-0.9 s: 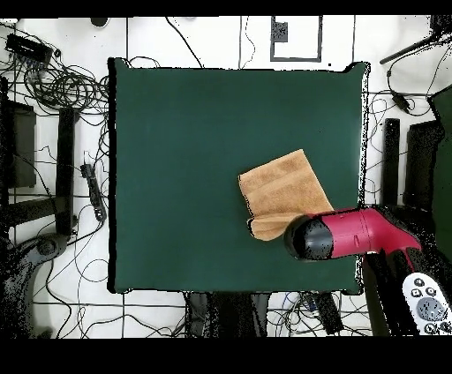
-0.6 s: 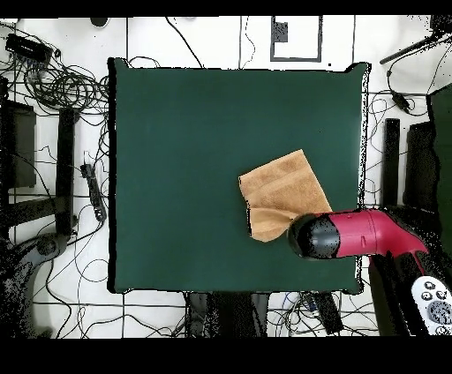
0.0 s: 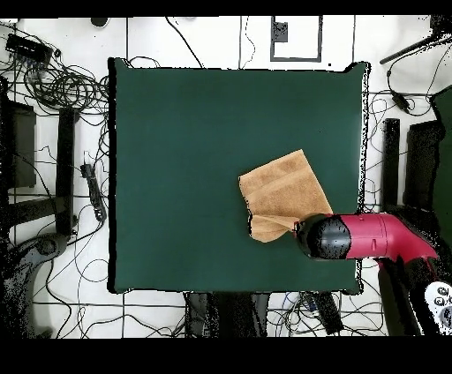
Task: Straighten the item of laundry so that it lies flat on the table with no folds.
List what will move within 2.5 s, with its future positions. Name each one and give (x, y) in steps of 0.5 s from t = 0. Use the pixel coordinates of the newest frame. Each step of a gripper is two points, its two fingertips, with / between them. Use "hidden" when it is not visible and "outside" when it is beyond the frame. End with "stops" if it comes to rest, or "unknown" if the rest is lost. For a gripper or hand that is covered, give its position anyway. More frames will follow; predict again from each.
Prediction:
gripper: (314, 225)/(314, 225) (314, 225)/(314, 225) (308, 226)/(318, 224) (299, 220)/(314, 217) (275, 208)/(291, 205) (236, 201)/(252, 198)

